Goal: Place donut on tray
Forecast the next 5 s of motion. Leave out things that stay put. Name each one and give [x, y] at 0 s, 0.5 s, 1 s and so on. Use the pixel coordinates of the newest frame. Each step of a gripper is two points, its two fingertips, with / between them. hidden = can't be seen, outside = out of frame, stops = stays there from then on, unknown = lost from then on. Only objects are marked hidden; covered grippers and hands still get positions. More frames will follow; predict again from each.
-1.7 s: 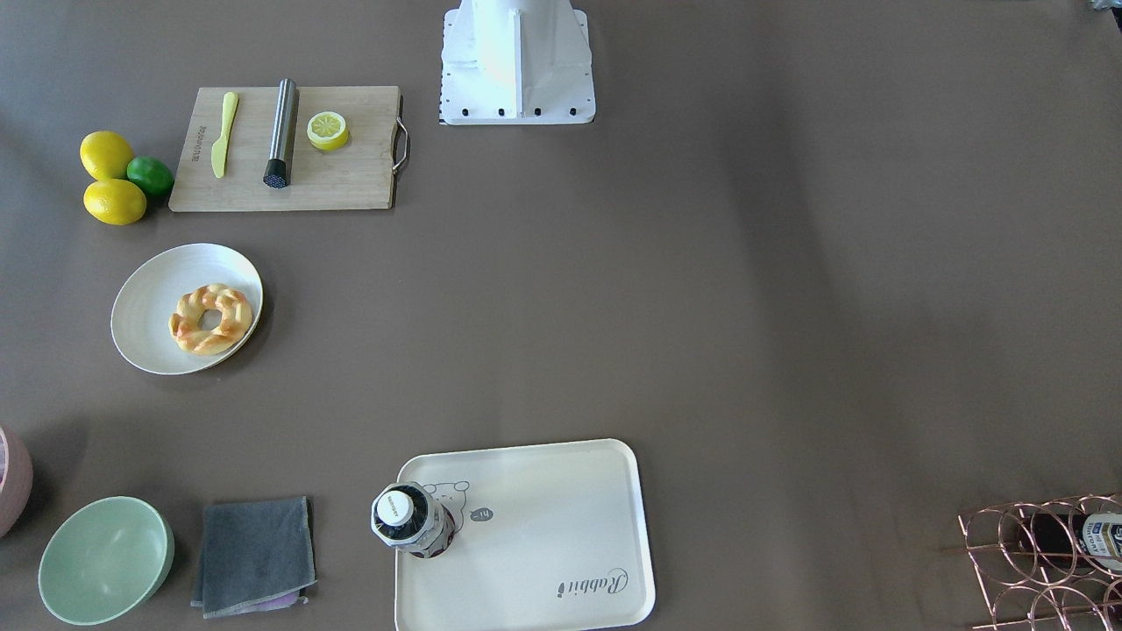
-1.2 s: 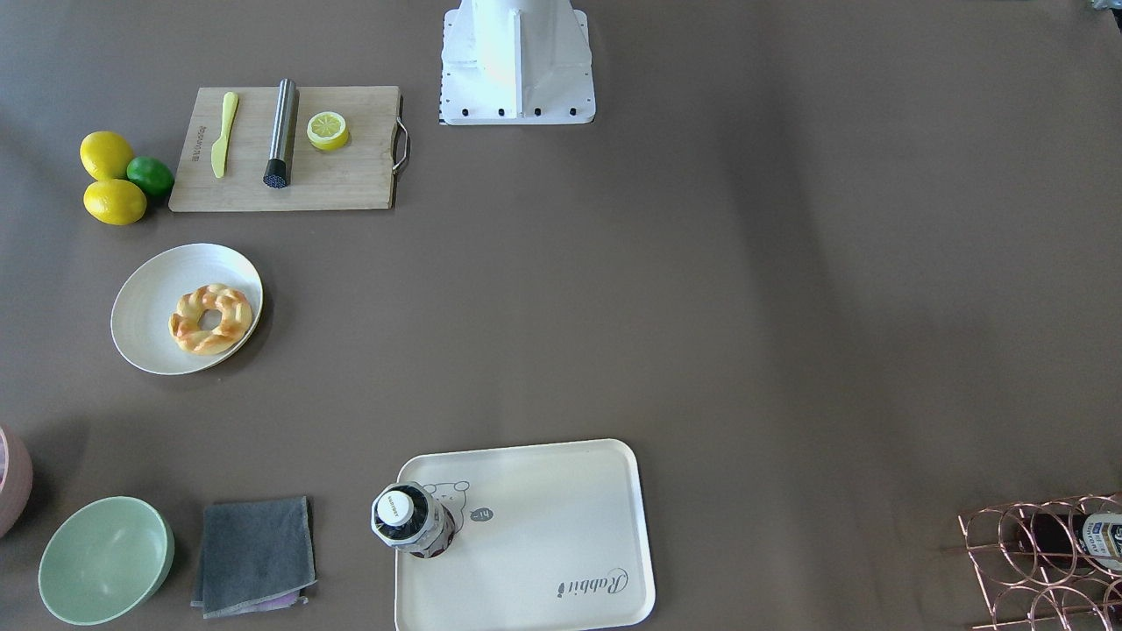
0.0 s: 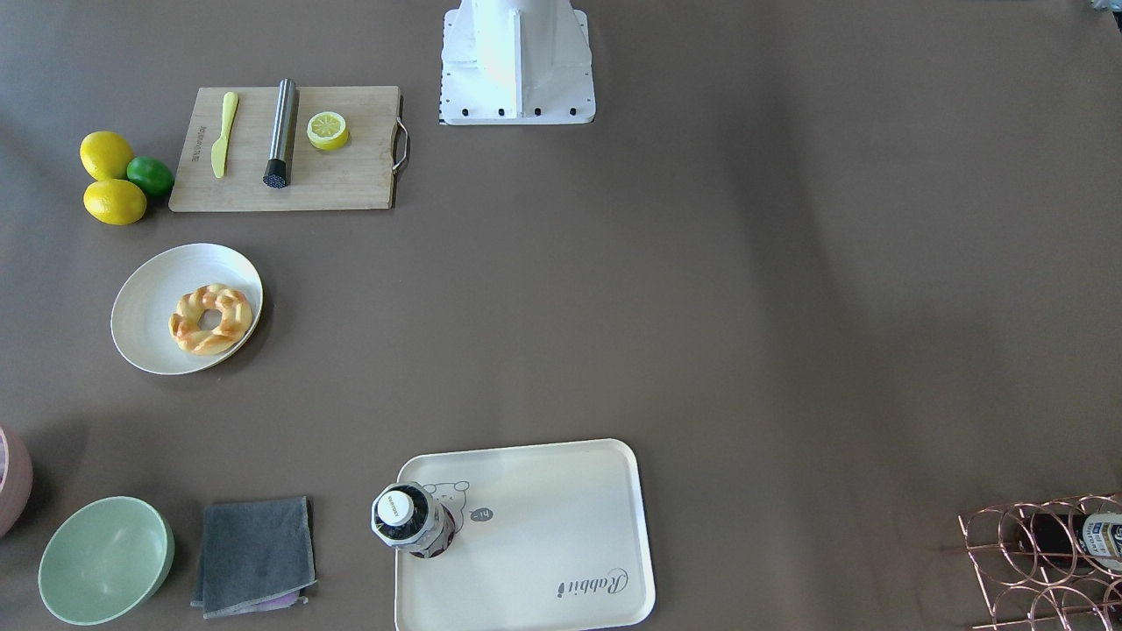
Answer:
white plate: [188, 308] [188, 308] [188, 308] [188, 308] [188, 308] [188, 308] [188, 308] [188, 308] [199, 312] [220, 319] [241, 325]
golden twisted donut: [210, 319] [210, 319] [210, 319] [210, 319] [210, 319] [210, 319] [210, 319] [210, 319] [222, 323] [243, 331] [264, 339]
robot's right gripper: outside outside outside outside outside outside [71, 292]/[9, 302] [127, 313]/[71, 322] [148, 319]/[99, 326] [132, 324]/[117, 327] [154, 331]/[151, 331]

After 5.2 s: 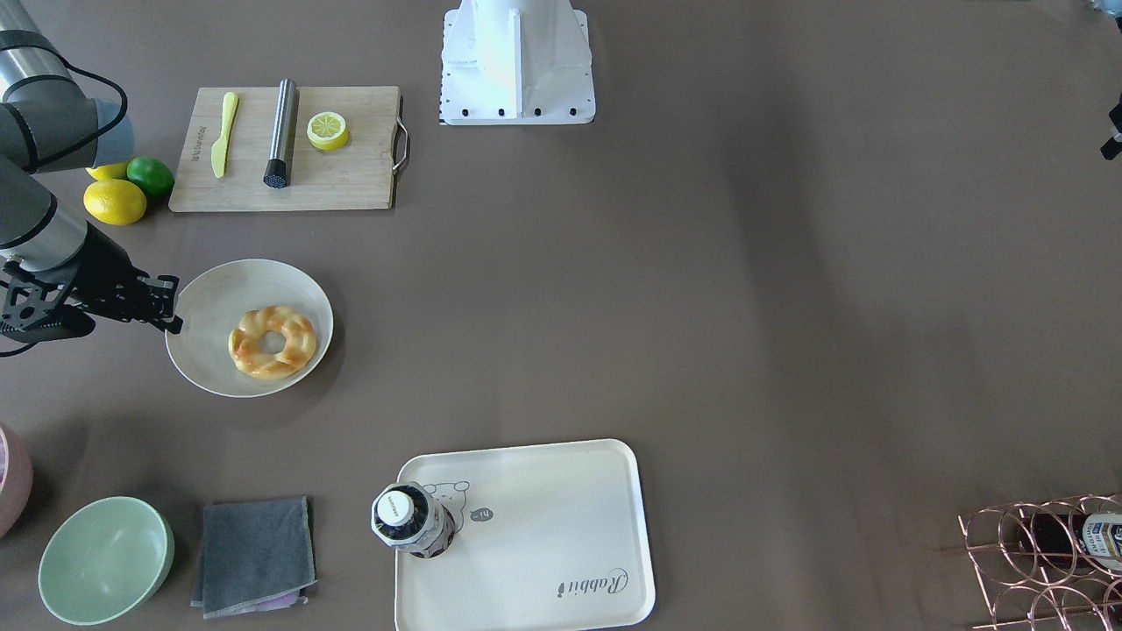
white plate: [249, 328] [339, 289] [421, 267] [496, 252] [511, 243] [527, 234] [541, 227] [544, 235] [547, 246] [561, 380] [575, 513]
golden twisted donut: [272, 342] [361, 305] [443, 283] [515, 269] [530, 261] [546, 252] [559, 246] [561, 253] [563, 263] [579, 391] [595, 519]
robot's left gripper: outside/[1107, 159] [1034, 234]/[973, 224] [825, 242]/[769, 237] [683, 220]/[630, 220] [651, 211]/[600, 211] [631, 208]/[592, 208] [620, 207]/[593, 207] [604, 205]/[601, 205] [609, 224]/[606, 224] [625, 344]/[622, 345] [621, 454]/[619, 456]
robot's right gripper: [180, 328]/[177, 328] [267, 288]/[265, 288] [366, 262]/[364, 262] [426, 247]/[424, 247] [454, 235]/[451, 235] [464, 227]/[462, 227] [472, 221]/[470, 221] [476, 214]/[474, 215] [479, 214]/[454, 216] [428, 221]/[373, 224] [370, 228]/[314, 230]

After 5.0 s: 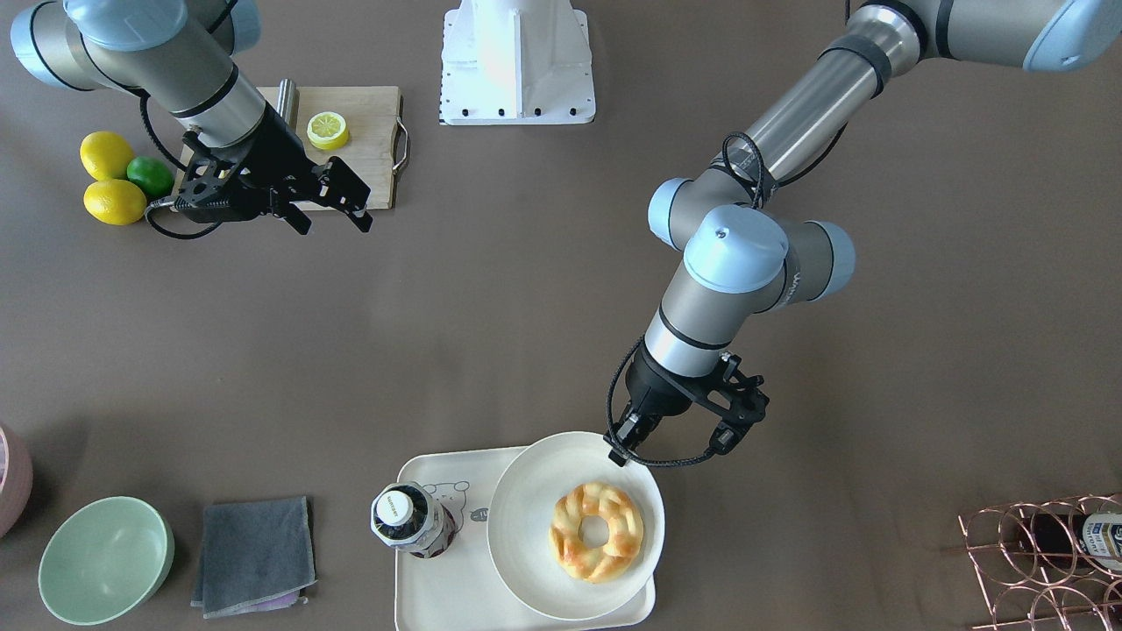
white plate: [577, 526] [562, 539] [554, 543] stops
golden twisted donut: [596, 531] [583, 547] [573, 549] [565, 545] stops
robot's left gripper: [619, 460]/[617, 462] [603, 486]/[601, 488] [595, 475]/[588, 482] [624, 434]/[597, 454] [768, 367]/[737, 379] [996, 285]/[961, 282] outside/[1079, 212] outside/[1091, 192] stops
robot's right gripper: [367, 227]/[311, 230] [348, 232]/[291, 235] [343, 235]/[286, 238] [308, 249]/[249, 252] [197, 280]/[134, 287] [51, 308]/outside outside outside outside stops

